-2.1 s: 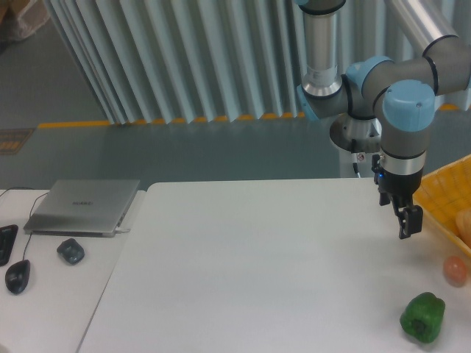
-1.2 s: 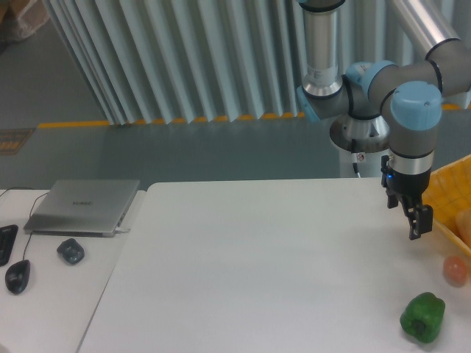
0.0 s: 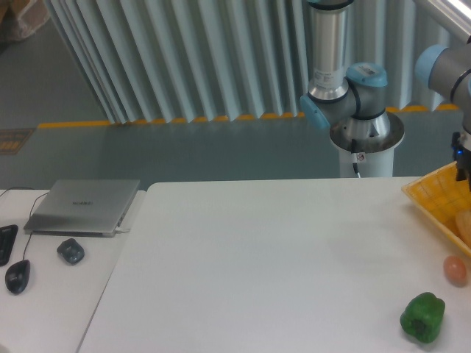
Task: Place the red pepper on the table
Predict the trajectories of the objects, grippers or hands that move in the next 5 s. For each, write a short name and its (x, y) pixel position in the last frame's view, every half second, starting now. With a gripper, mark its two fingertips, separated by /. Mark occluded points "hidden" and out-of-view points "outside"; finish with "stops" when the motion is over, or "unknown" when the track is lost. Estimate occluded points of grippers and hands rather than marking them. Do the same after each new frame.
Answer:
gripper: outside/(464, 178) outside outside outside outside outside outside outside outside outside outside

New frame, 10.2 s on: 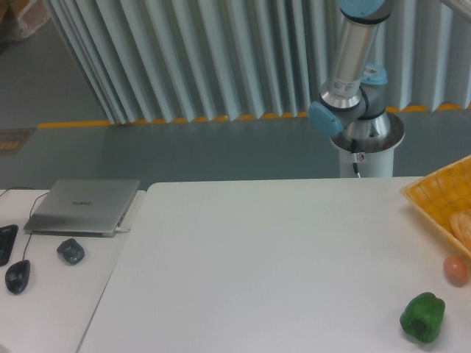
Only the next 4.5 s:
red bell pepper: hidden hidden hidden hidden (434, 209) (392, 246) (378, 271) (380, 271) stops
gripper: outside outside outside outside (433, 212)/(422, 202) (399, 250)/(387, 240) (385, 274)/(374, 264) (387, 273)/(375, 262) (398, 278)/(369, 252) (399, 277)/(369, 252)

